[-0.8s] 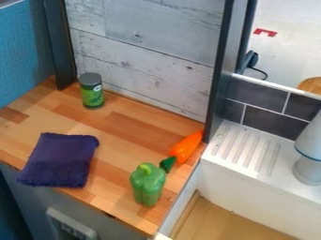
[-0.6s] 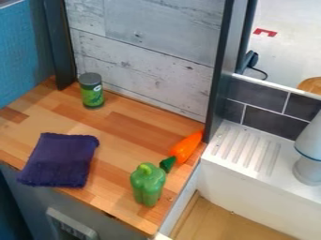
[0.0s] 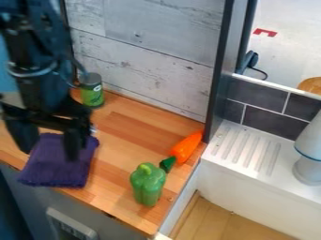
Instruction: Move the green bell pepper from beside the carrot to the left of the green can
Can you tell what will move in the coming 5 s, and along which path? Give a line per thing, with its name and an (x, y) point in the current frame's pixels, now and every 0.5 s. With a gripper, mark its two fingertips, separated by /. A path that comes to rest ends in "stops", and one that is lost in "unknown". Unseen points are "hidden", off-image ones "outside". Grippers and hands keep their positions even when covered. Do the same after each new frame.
green bell pepper: (148, 184) (148, 184) (148, 184) (148, 184) (148, 184) (149, 188) (149, 191) (127, 130) (85, 91) (77, 101) (70, 108)
black robot gripper: (27, 152)/(72, 160) (66, 165)/(109, 178) (88, 165)/(129, 177) (110, 164)/(148, 176) (129, 165)/(165, 176) (139, 170)/(159, 177) (143, 175)/(154, 179) (117, 113)/(127, 115) (71, 76)/(81, 77) (66, 87)/(76, 88) (61, 95)/(70, 96)

